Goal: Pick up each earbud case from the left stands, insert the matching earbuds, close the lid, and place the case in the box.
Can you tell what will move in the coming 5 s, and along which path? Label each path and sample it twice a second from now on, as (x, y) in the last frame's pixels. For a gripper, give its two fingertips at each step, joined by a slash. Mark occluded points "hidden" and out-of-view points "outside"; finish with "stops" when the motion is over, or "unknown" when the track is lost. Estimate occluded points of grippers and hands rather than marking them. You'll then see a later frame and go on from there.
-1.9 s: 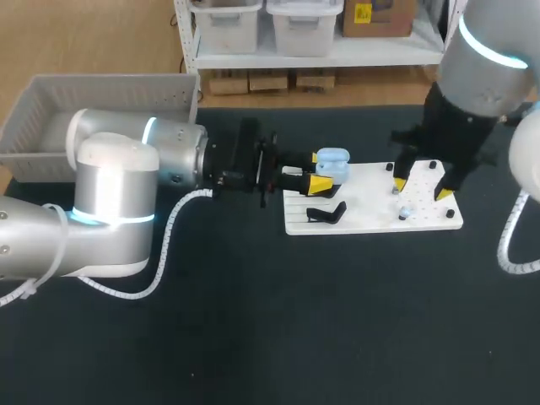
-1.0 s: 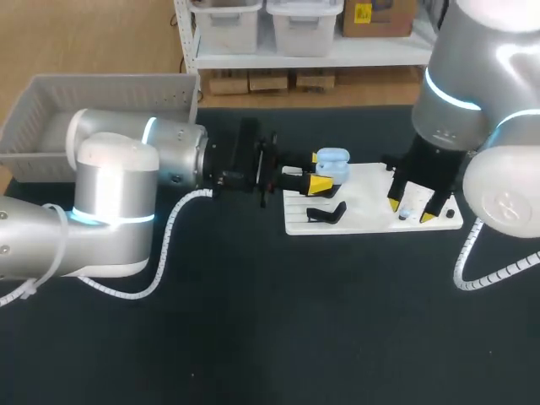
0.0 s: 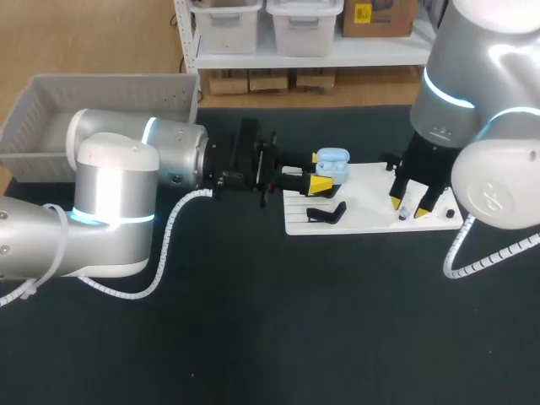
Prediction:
light blue earbud: (405, 213) (405, 213) (405, 213) (404, 206) (405, 187) (396, 161) (371, 144) (364, 144) (344, 156) (336, 158) (331, 160)
robot's right gripper: (400, 208)/(416, 215) (400, 212)/(415, 218) (400, 213)/(411, 217) (399, 211)/(409, 215) (401, 190)/(410, 194) (398, 153)/(409, 156) (365, 144)/(377, 145) (362, 142)/(373, 143) (337, 155)/(348, 154) (330, 160)/(340, 158) (324, 158)/(334, 156)

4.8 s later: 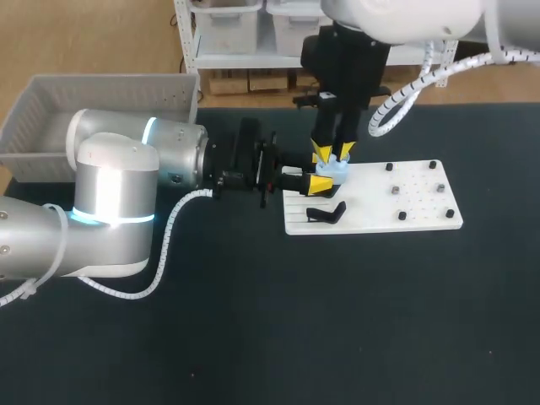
robot's right gripper: (326, 161)/(336, 159) (320, 159)/(330, 156) (323, 164)/(333, 161) (325, 165)/(335, 163) (326, 165)/(336, 162) (324, 162)/(334, 160) (324, 163)/(334, 160) (324, 163)/(334, 161) (323, 165)/(333, 162) (305, 156)/(342, 149) (337, 122)/(392, 126)

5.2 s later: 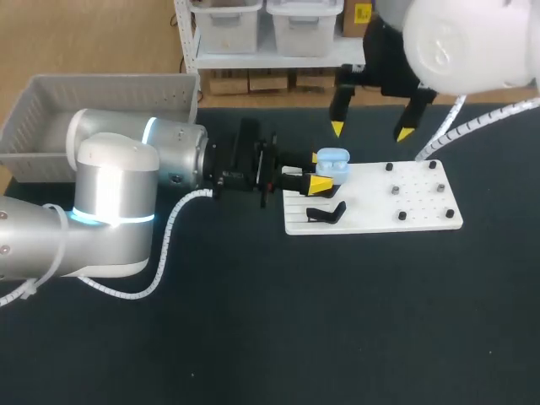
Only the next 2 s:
light blue earbud case: (332, 167) (332, 168) (319, 162) (285, 140) (257, 122)
robot's left gripper: (332, 168)/(332, 180) (332, 168)/(332, 180) (332, 168)/(332, 180) (320, 155)/(320, 166) (234, 111)/(236, 123)
robot's right gripper: (341, 134)/(395, 139) (334, 151)/(387, 154) (337, 141)/(392, 141) (346, 108)/(404, 107) (363, 113)/(420, 112)

